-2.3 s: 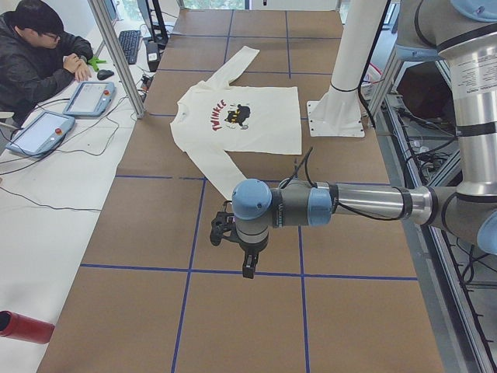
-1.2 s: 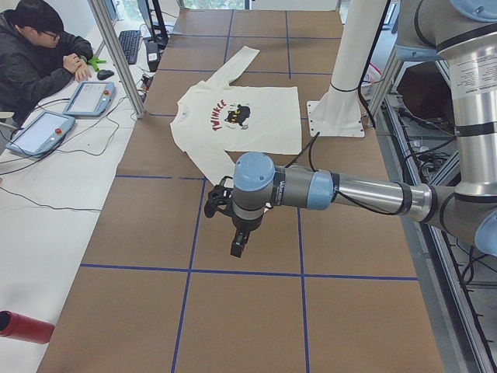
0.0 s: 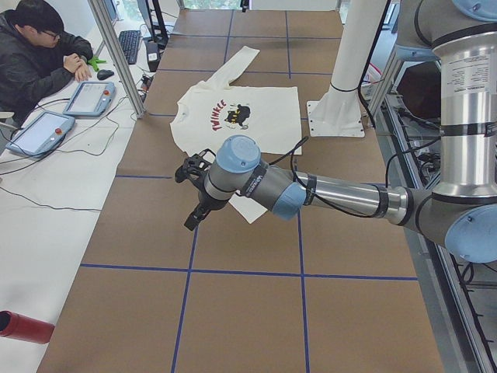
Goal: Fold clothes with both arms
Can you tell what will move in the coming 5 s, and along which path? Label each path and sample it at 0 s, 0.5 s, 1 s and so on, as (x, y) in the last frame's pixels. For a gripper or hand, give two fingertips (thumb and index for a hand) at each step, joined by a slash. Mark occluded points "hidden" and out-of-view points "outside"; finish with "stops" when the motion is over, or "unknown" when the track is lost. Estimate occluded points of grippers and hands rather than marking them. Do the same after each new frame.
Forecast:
robot's right gripper: (244, 13)/(242, 9) (242, 36)/(242, 31) (246, 46)/(245, 43) (245, 48)/(245, 44) (246, 48)/(245, 45) (245, 49)/(245, 46) (244, 48)/(244, 48) (243, 47)/(243, 47) (240, 42)/(240, 42) (230, 39)/(230, 39) (214, 43)/(214, 43)

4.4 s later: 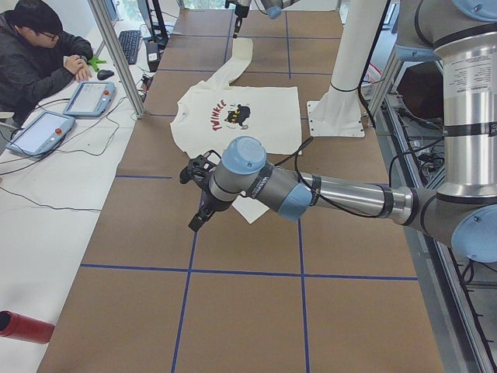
robot's left gripper: (195, 227)/(214, 206) (196, 228)/(215, 207) (198, 231)/(216, 210) (199, 233)/(217, 211) (199, 232)/(217, 210) (199, 231)/(217, 210) (194, 225)/(213, 204) (203, 198)/(222, 180) (226, 194)/(239, 176) (247, 200)/(258, 184) (260, 207)/(272, 194)
robot's right gripper: (235, 39)/(235, 39) (218, 41)/(218, 41) (204, 51)/(204, 51) (200, 86)/(201, 86) (205, 115)/(205, 115) (204, 121)/(206, 118) (194, 111)/(201, 100) (186, 78)/(191, 68) (201, 48)/(201, 39) (215, 29)/(211, 21) (221, 24)/(217, 17)

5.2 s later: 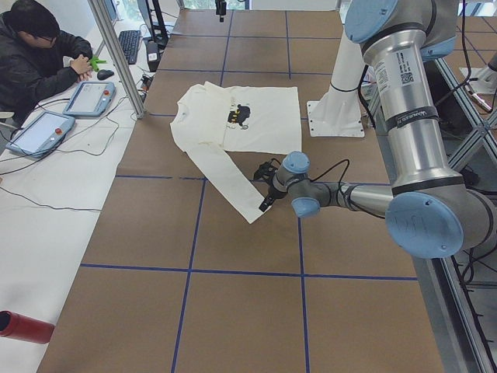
cream long-sleeve shirt: (232, 132) (232, 132) (232, 131) (231, 129) (232, 125) (233, 120) stops
human hand on the left: (84, 56)/(91, 64) (84, 56)/(91, 64) (84, 56)/(90, 63) (83, 55)/(90, 63) (84, 56)/(91, 63) (84, 57)/(91, 65) (80, 60)/(88, 67) (64, 64)/(73, 72) (49, 69)/(59, 76) (41, 69)/(51, 77) (38, 67)/(48, 74)
human hand on the right: (89, 71)/(90, 77) (89, 71)/(90, 77) (89, 71)/(90, 77) (89, 71)/(90, 77) (89, 71)/(90, 77) (89, 71)/(90, 77) (83, 71)/(85, 76) (66, 69)/(69, 75) (48, 68)/(53, 73) (41, 70)/(46, 76) (43, 75)/(46, 83)
robot's left gripper: (262, 209)/(273, 197) (264, 209)/(270, 203) (265, 204)/(265, 204) (249, 183)/(249, 183) (215, 142)/(215, 142) (201, 94)/(201, 94) (204, 69)/(204, 69) (216, 74)/(216, 74) (220, 74)/(223, 70) (219, 78)/(226, 67) (222, 92)/(232, 81)
robot's right gripper: (222, 23)/(218, 16) (223, 23)/(220, 16) (223, 23)/(220, 16) (224, 23)/(221, 16) (224, 22)/(221, 15) (223, 20)/(221, 13) (223, 19)/(221, 12) (223, 19)/(221, 12) (223, 19)/(220, 12) (223, 22)/(220, 15) (226, 38)/(225, 32)

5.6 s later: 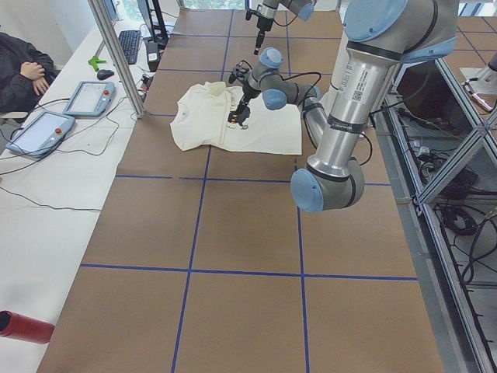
human hand on the left: (35, 64)/(44, 72) (36, 65)/(45, 72) (37, 65)/(46, 72) (38, 67)/(47, 74) (38, 68)/(48, 76) (40, 69)/(49, 77) (42, 71)/(51, 78) (44, 72)/(53, 79) (46, 75)/(54, 80) stops
human hand on the right: (45, 81)/(47, 91) (45, 81)/(47, 91) (46, 81)/(47, 91) (46, 82)/(46, 91) (47, 82)/(46, 92) (47, 80)/(47, 88) (47, 76)/(49, 83) (47, 73)/(51, 77) outside outside outside
robot's left gripper: (237, 114)/(245, 100) (267, 132)/(269, 115) (289, 148)/(287, 138) (298, 154)/(296, 146) (301, 156)/(299, 148) (301, 155)/(300, 150) (301, 154)/(300, 152) (301, 153)/(300, 153) (301, 146)/(301, 146) (301, 142)/(301, 141) (301, 141)/(301, 140)
robot's right gripper: (256, 56)/(257, 50) (276, 64)/(279, 61) (283, 64)/(287, 62) (284, 65)/(288, 63) (284, 65)/(288, 63) (283, 65)/(287, 62) (283, 64)/(287, 62) (283, 67)/(287, 64) (286, 73)/(291, 70) (293, 82)/(298, 78) (294, 88)/(299, 84)

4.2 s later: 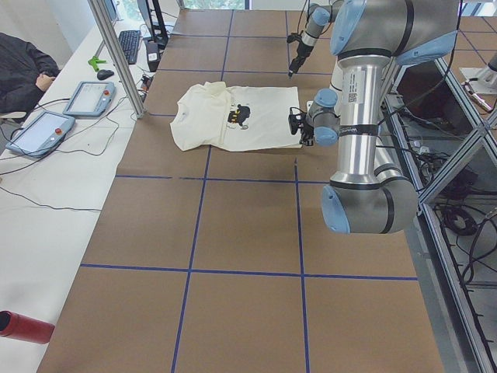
cream long-sleeve shirt: (235, 117) (235, 117) (235, 117) (235, 117) (235, 117) (235, 117) (242, 115) (251, 114) (254, 114) (247, 117) (240, 119)
robot's left gripper: (301, 143)/(301, 143) (301, 141)/(301, 141) (301, 141)/(301, 140) (301, 141)/(301, 140) (301, 141)/(301, 140) (301, 141)/(301, 140) (303, 133)/(303, 133) (321, 106)/(321, 106) (308, 103)/(308, 102) (264, 107)/(264, 106) (234, 115)/(234, 115)
robot's right gripper: (290, 77)/(294, 73) (295, 86)/(299, 82) (294, 89)/(298, 85) (293, 90)/(297, 86) (293, 90)/(297, 86) (294, 89)/(294, 88) (292, 82)/(293, 82) (301, 56)/(301, 55) (291, 50)/(292, 50) (263, 53)/(263, 53) (235, 63)/(235, 63)

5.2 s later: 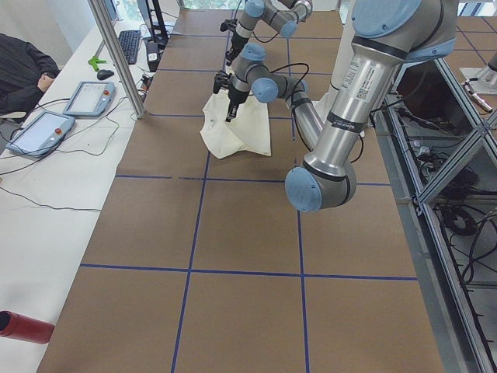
robot's left gripper: (228, 122)/(228, 122) (217, 143)/(217, 143) (217, 148)/(217, 148) (217, 148)/(217, 147) (219, 144)/(223, 134) (244, 152)/(247, 137) (262, 153)/(262, 144) (266, 155)/(266, 146) (267, 154)/(268, 146) (267, 151)/(267, 151) (259, 157)/(259, 157)
robot's right gripper: (228, 66)/(228, 66) (218, 79)/(218, 78) (217, 82)/(218, 82) (218, 83)/(218, 82) (217, 79)/(221, 73) (219, 73)/(224, 66) stops

